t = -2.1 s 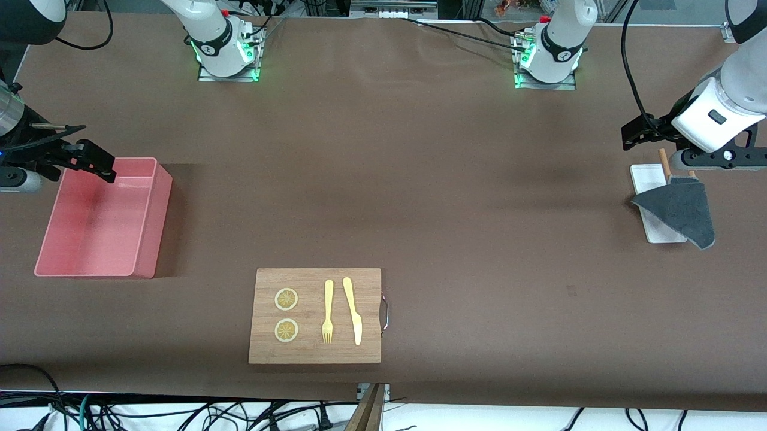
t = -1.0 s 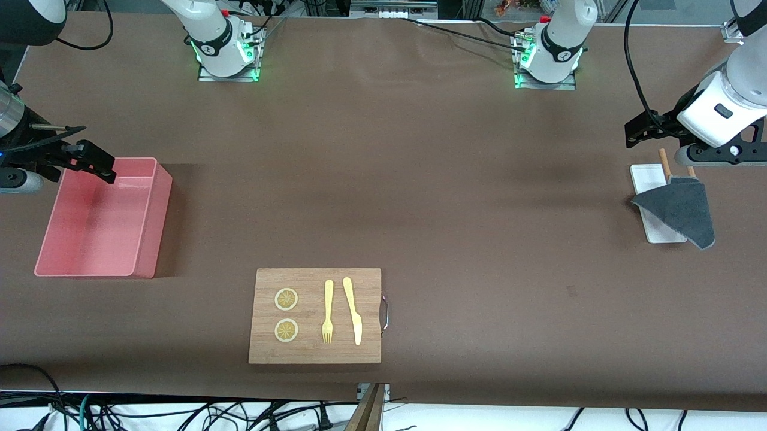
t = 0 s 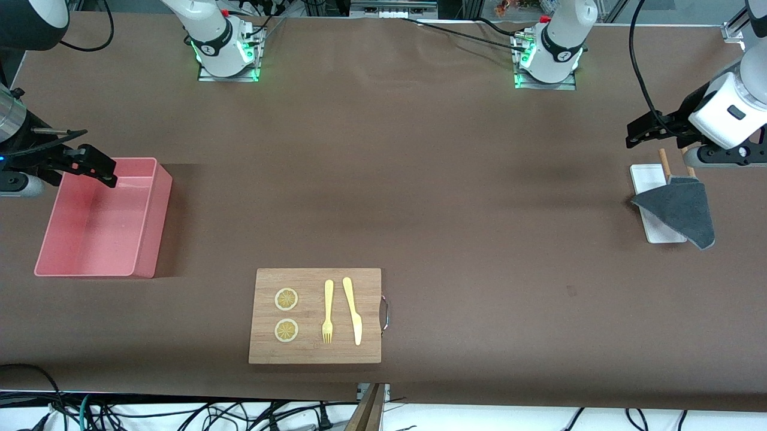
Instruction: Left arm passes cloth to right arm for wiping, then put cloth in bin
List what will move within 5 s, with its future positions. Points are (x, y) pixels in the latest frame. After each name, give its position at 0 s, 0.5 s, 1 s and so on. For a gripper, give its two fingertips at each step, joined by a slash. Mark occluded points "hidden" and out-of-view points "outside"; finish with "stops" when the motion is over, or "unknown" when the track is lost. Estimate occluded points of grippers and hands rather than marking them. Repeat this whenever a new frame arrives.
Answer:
dark gray cloth: (681, 210) (681, 210) (681, 210) (681, 210) (681, 210) (681, 210) (681, 210) (681, 210) (683, 211) (680, 212) (635, 214)
robot's left gripper: (629, 143)/(676, 143) (631, 144)/(678, 143) (674, 170)/(718, 175) (697, 194)/(737, 200) (703, 200)/(737, 206) (694, 205)/(719, 210) (693, 206)/(714, 209) (696, 207)/(708, 209) (703, 209)/(707, 210) (707, 209)/(708, 210) (691, 216)/(692, 216)

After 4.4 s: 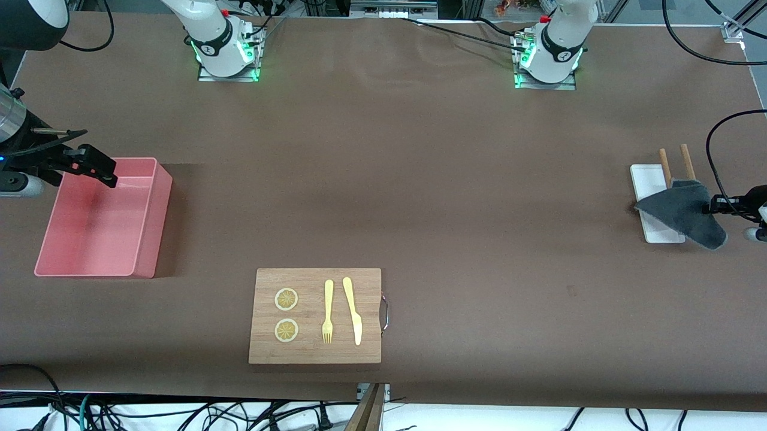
dark gray cloth: (686, 212) (641, 214) (597, 216) (524, 208) (444, 196) (400, 191) (374, 187) (348, 184) (333, 183) (334, 184) (333, 199)
robot's left gripper: (706, 210)/(707, 210) (698, 215)/(699, 215) (634, 214)/(635, 214) (534, 200)/(535, 200) (441, 192)/(442, 191) (376, 176)/(377, 176) (342, 175)/(343, 175) (330, 177)/(331, 176) (327, 178)/(328, 177) (326, 180)/(330, 177) (333, 202)/(354, 183)
robot's right gripper: (62, 182)/(113, 183) (63, 182)/(113, 183) (75, 182)/(124, 183) (118, 181)/(162, 180) (194, 185)/(223, 201) (252, 193)/(272, 216) (283, 190)/(299, 216) (305, 187)/(319, 215) (318, 173)/(331, 197) (325, 184)/(326, 186) (322, 188)/(322, 188)

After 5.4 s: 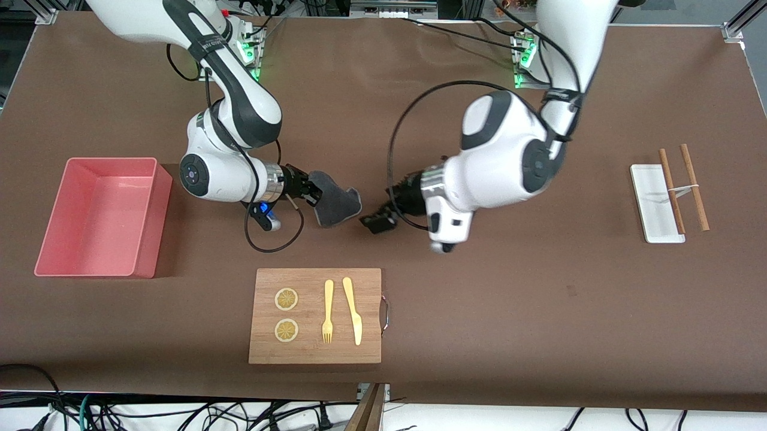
dark gray cloth: (334, 200) (330, 192) (289, 196) (253, 201) (241, 204) (265, 199) (288, 200) (316, 201) (330, 204) (315, 201) (297, 204)
robot's left gripper: (364, 221)/(387, 193) (436, 222)/(462, 196) (521, 194)/(556, 178) (575, 184)/(617, 173) (600, 180)/(644, 176) (605, 186)/(650, 186) stops
robot's right gripper: (322, 186)/(322, 187) (312, 186)/(313, 186) (268, 203)/(269, 203) (225, 212)/(225, 212) (216, 215)/(217, 215) (271, 216)/(272, 216) (302, 216)/(302, 216) (333, 216)/(333, 217) (345, 215)/(346, 215) (312, 216)/(312, 216) (273, 217)/(274, 217)

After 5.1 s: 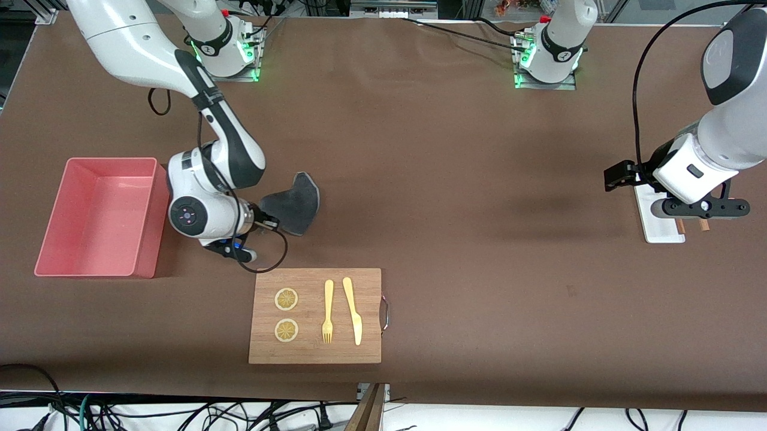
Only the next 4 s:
dark gray cloth: (294, 205) (254, 212) (194, 201) (130, 186) (96, 183) (114, 195) (125, 197) stops
robot's right gripper: (266, 217)/(266, 218) (234, 220)/(235, 220) (162, 185)/(163, 186) (80, 167)/(81, 167) (74, 180)/(75, 180) (91, 195)/(96, 195) (58, 197)/(90, 194) (51, 171)/(94, 171) (37, 154)/(88, 150)

